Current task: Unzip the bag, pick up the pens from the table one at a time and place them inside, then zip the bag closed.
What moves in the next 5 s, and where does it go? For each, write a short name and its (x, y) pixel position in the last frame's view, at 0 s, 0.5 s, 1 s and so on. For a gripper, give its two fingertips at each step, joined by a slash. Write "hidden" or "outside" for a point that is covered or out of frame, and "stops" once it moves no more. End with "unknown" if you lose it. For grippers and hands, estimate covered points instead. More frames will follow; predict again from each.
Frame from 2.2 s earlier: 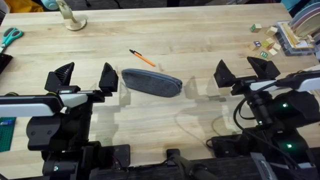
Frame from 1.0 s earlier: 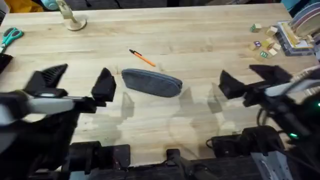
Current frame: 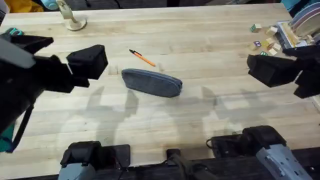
robot's left gripper: (51, 35)/(94, 40) (71, 33)/(106, 47) (98, 33)/(116, 59) (101, 41)/(116, 67) (110, 47)/(116, 74) (119, 47)/(125, 72) (127, 54)/(131, 76) (129, 57)/(133, 78) (132, 60)/(135, 80) (132, 60)/(135, 80) (133, 71)/(133, 71)

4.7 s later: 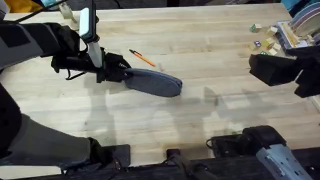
robot's right gripper: (254, 53)/(290, 48) (253, 53)/(288, 49) (242, 60)/(270, 55) (231, 73)/(256, 69) (228, 85)/(252, 80) (218, 84)/(237, 85) (211, 87)/(229, 89) (210, 81)/(227, 83) (202, 79)/(216, 80) (196, 84)/(208, 86) (185, 81)/(197, 84)

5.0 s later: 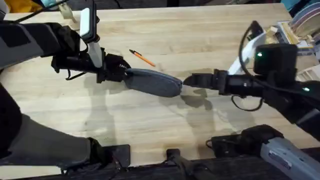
robot's right gripper: (185, 81)/(197, 84) (174, 83)/(186, 87) (171, 81)/(182, 87) (168, 76)/(176, 81) (167, 62)/(172, 69) (170, 60)/(172, 68) (172, 69)/(175, 77) (175, 74)/(179, 79) (190, 93)/(204, 93) (191, 94)/(206, 97) (184, 95)/(197, 100)

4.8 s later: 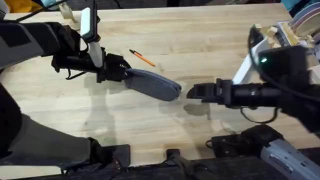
robot's right gripper: (188, 94)/(203, 98) (181, 88)/(192, 94) (181, 83)/(189, 93) (179, 79)/(187, 89) (171, 79)/(180, 89) (167, 73)/(172, 81) (166, 78)/(169, 84) (166, 86)/(170, 89) (179, 86)/(191, 81) (192, 90)/(209, 84) (200, 87)/(220, 77)

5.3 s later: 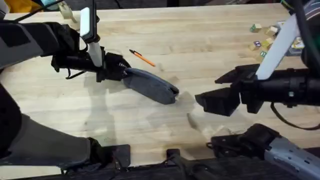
robot's right gripper: (196, 93)/(216, 80) (194, 94)/(214, 81) (174, 99)/(193, 85) (160, 103)/(179, 89) (158, 100)/(174, 89) (160, 97)/(169, 91) (167, 91)/(167, 91) (166, 85)/(166, 85) (155, 75)/(155, 75) (134, 69)/(134, 69) (123, 63)/(123, 63)

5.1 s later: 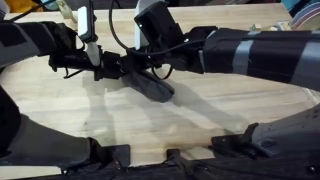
robot's left gripper: (131, 68)/(131, 68) (132, 68)/(132, 68) (131, 60)/(133, 77) (130, 58)/(133, 79) (110, 52)/(118, 75) (100, 58)/(112, 85) stops
robot's right gripper: (122, 63)/(122, 63) (128, 51)/(151, 45) (153, 57)/(175, 49) (152, 60)/(173, 50) (144, 73)/(163, 57) (153, 63)/(154, 63) (149, 73)/(149, 73) (144, 72)/(144, 72) (144, 78)/(145, 78) (134, 89)/(148, 76) (131, 70)/(149, 53)

